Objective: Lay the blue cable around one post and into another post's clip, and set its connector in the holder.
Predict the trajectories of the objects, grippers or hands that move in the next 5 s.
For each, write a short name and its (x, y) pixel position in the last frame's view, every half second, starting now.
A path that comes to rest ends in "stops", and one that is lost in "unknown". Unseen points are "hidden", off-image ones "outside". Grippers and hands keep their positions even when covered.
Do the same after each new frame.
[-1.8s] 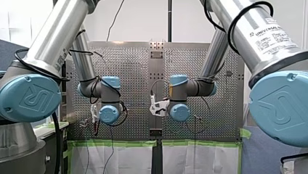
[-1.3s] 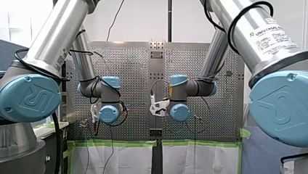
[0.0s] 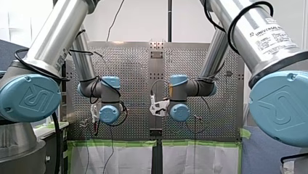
blue cable: (113, 137) (113, 137) (110, 139) (107, 140) (106, 139) (107, 133) (105, 124) (103, 111) (98, 102) (94, 95) (92, 93)
robot's left gripper: (121, 106) (121, 106) (120, 107) (112, 111) (114, 108) (113, 98) (113, 83) (107, 67) (99, 54) (91, 39) (86, 33)
robot's right gripper: (167, 103) (167, 103) (166, 104) (163, 121) (163, 120) (162, 104) (163, 87) (160, 65) (160, 41) (156, 45) (151, 40)

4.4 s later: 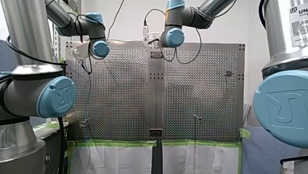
blue cable: (95, 95) (92, 93) (90, 91) (89, 91) (89, 92) (89, 93) (89, 95) (90, 96) stops
robot's left gripper: (92, 42) (86, 33) (84, 39) (87, 36) (85, 39) (83, 44) (83, 49) (84, 54) (86, 57) (87, 58) (88, 62)
robot's right gripper: (157, 42) (152, 41) (146, 39) (143, 40) (141, 42) (140, 44) (138, 51) (137, 56) (138, 56) (139, 57) (140, 63)

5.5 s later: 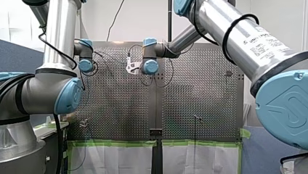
blue cable: (91, 99) (92, 100) (93, 100) (96, 100) (100, 99) (103, 98) (105, 97) (108, 95) (111, 94) (116, 95) (122, 97)
robot's right gripper: (140, 70) (140, 71) (142, 77) (150, 85) (160, 91) (171, 97) (181, 102) (188, 108) (193, 114) (205, 126) (218, 136)

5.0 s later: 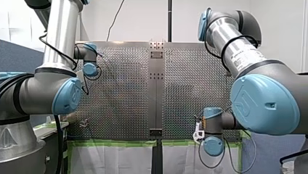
blue cable: (122, 97) (125, 96) (129, 95) (134, 97) (134, 98) (134, 98) (134, 96) stops
robot's right gripper: (218, 136) (222, 131) (229, 128) (239, 138) (239, 142) (234, 134) (233, 121) (231, 108) stops

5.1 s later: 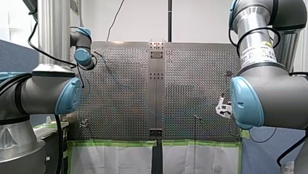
robot's left gripper: (90, 65) (85, 49) (81, 29) (86, 28) (88, 41) (89, 44) (87, 48) stops

